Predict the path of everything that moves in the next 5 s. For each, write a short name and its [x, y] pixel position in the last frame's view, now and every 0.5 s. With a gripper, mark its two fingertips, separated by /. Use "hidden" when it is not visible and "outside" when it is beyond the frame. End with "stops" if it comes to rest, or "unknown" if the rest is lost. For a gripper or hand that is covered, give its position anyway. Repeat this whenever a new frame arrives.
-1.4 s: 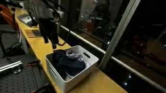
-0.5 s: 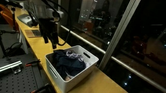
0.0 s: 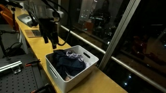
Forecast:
navy blue garment: [67, 64] [67, 64] [67, 64] [67, 64] [67, 64] [67, 64] [68, 64] [69, 66] [70, 65] [67, 56] [61, 40]
lavender patterned garment: [77, 61] [77, 61] [77, 61] [77, 61] [77, 61] [77, 61] [78, 63] [79, 66] [79, 67] [77, 62] [72, 49]
gripper: [55, 48]/[47, 43] [55, 48]/[47, 43] [55, 48]/[47, 43] [54, 50]/[47, 44] [64, 51]/[54, 47] [75, 52]/[66, 49] [76, 61]/[68, 58] [75, 69]/[69, 65] [75, 66]/[73, 65] [72, 50]/[72, 50] [64, 29]/[64, 29]

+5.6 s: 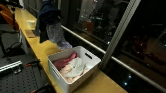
navy blue garment: [47, 20] [43, 17] [60, 37] [58, 43] [56, 47] [52, 53] [51, 54] stops
lavender patterned garment: [56, 33] [42, 32] [64, 43] [60, 42] [59, 40] [56, 47] [56, 48] stops
light grey cloth: [76, 68] [76, 68] [76, 68] [76, 68] [76, 68] [76, 68] [76, 68] [77, 69] [77, 70] [76, 64] [76, 57]
peach cloth: [72, 74] [72, 74] [72, 74] [72, 74] [72, 74] [72, 74] [72, 74] [72, 74] [72, 75] [73, 71] [74, 67]
gripper: [50, 8]/[50, 8] [48, 8]/[48, 8] [60, 27]/[60, 27] [59, 35]/[59, 35] [60, 33]/[57, 33] [73, 35]/[65, 35] [81, 50]/[71, 50] [78, 64]/[69, 64] [78, 70]/[70, 70] [77, 69]/[73, 69] [74, 59]/[73, 59]

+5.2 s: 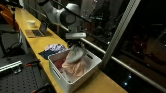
light grey cloth: [76, 54] [68, 37] [61, 20] [55, 8] [55, 19] [54, 32] [53, 43] stops
peach cloth: [74, 65] [65, 50] [57, 35] [50, 24] [52, 33] [51, 41] [46, 47] stops
orange and green plush toy: hidden hidden hidden [54, 16] [55, 27] [56, 35] hidden hidden hidden hidden hidden
gripper: [75, 52]/[74, 52] [73, 29]/[72, 29] [59, 9]/[58, 9] [55, 7]/[54, 7] [56, 21]/[55, 21] [55, 26]/[52, 25] [65, 29]/[57, 27] [75, 40]/[66, 40] [77, 49]/[69, 51] [79, 55]/[72, 58] [81, 54]/[76, 58]

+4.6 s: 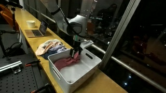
dark pink cloth: [67, 61] [67, 61] [67, 62] [67, 63] [69, 60] [74, 51] [71, 31] [59, 14] [57, 18] [59, 32] [62, 44]
gripper: [79, 55]/[73, 59] [81, 54]/[76, 58] [78, 55]/[74, 58] [79, 59]/[76, 60] [81, 54]/[81, 54] [80, 36]/[79, 36] [75, 10]/[74, 10] outside outside [65, 8]/[61, 9] [76, 27]/[66, 26]

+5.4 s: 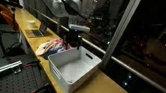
small whitish crumpled item: [70, 82] [70, 82] [70, 83] [70, 84] [70, 69] [69, 47] [62, 26] [57, 23] [56, 31] [55, 39] [55, 41]
gripper: [78, 50]/[67, 50] [73, 73]/[62, 74] [72, 83]/[61, 84] [72, 88]/[65, 89] [71, 73]/[70, 73] [70, 46]/[69, 46] [61, 24]/[61, 24] [59, 18]/[56, 18] [62, 20]/[55, 20] [62, 30]/[54, 30] [60, 38]/[53, 39]

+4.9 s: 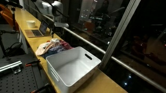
navy blue garment: [51, 54] [51, 54] [51, 54] [50, 55] [49, 56] [48, 57] stops
lavender patterned garment: [56, 49] [56, 49] [57, 48] [57, 50] [56, 49] [57, 46] [57, 44] [63, 48] [64, 65] stops
light grey cloth: [53, 44] [53, 44] [54, 45] [55, 46] [55, 43] [54, 37] [54, 31] [64, 19] hidden hidden hidden
peach cloth: [46, 48] [46, 48] [46, 48] [46, 49] [48, 46] [51, 42] [54, 37] [59, 26] [66, 18] [76, 15] [81, 17]
dark pink cloth: [63, 44] [63, 45] [64, 47] [64, 48] [65, 45] [66, 41] [68, 37] [78, 30] [89, 23] [99, 17] [97, 23]
small whitish crumpled item: [55, 41] [55, 41] hidden hidden hidden hidden [61, 23] [68, 8] hidden hidden hidden
orange and green plush toy: [46, 44] [46, 44] [46, 44] [47, 45] [46, 47] [45, 48] [43, 49] stops
gripper: [60, 37]/[53, 38] [59, 42]/[53, 43] [59, 48]/[54, 49] [59, 49]/[57, 50] [55, 49]/[53, 49] [55, 42]/[53, 42] [63, 29]/[60, 29] [73, 14]/[70, 15] outside outside [100, 2]/[96, 2]

